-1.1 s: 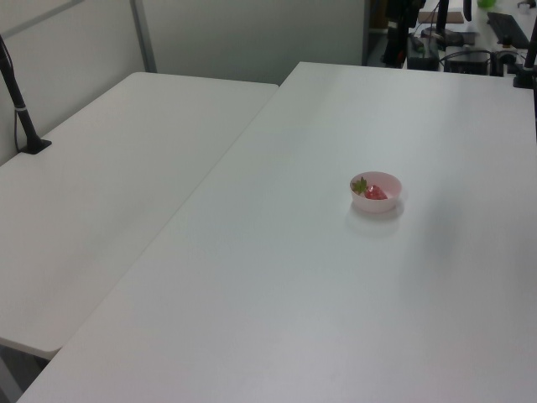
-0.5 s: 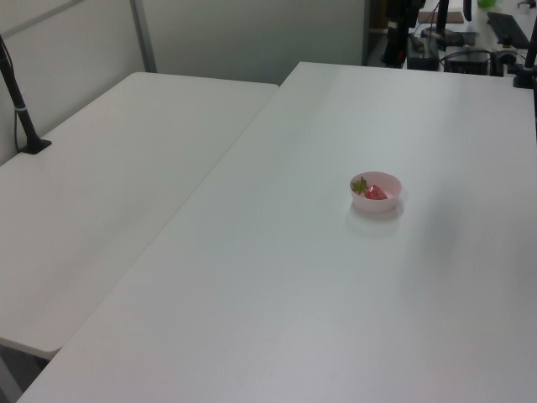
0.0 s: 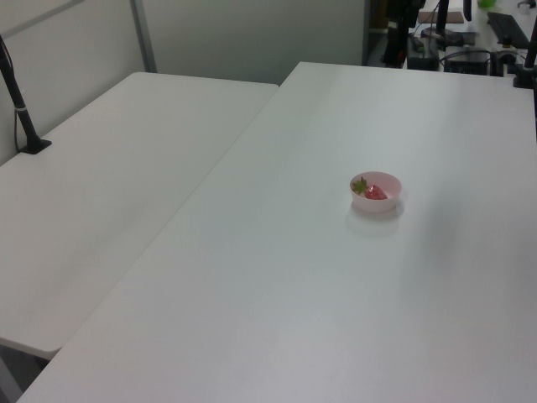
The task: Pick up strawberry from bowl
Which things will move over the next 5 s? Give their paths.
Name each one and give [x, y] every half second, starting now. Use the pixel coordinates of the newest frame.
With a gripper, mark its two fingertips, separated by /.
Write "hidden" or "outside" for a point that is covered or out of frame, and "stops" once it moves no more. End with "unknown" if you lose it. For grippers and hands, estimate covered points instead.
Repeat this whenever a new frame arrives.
red strawberry with green leaves: [371, 191] [371, 191] [371, 191] [371, 191] [371, 191] [371, 191] [371, 191] [371, 189] [367, 172] [364, 147] [366, 152]
gripper: [410, 28]/[393, 40] [407, 34]/[402, 48] [409, 86]/[404, 104] [393, 144]/[387, 160] [380, 176]/[372, 189] [374, 187]/[365, 200] [375, 186]/[365, 201] [373, 194]/[367, 203] [366, 166]/[360, 174] [360, 146]/[356, 154] [365, 152]/[362, 160]

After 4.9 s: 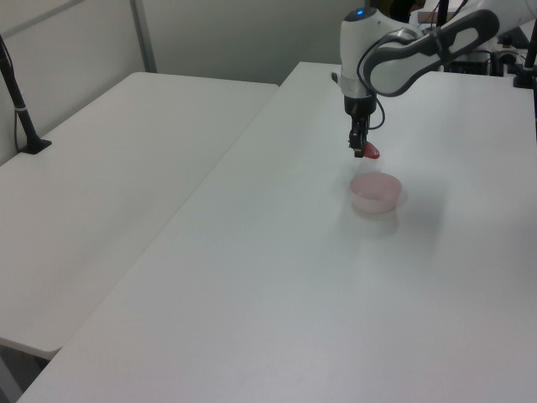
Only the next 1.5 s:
gripper: [363, 150]/[360, 158] [367, 146]/[360, 164] [367, 107]/[354, 126] [413, 58]/[395, 73]

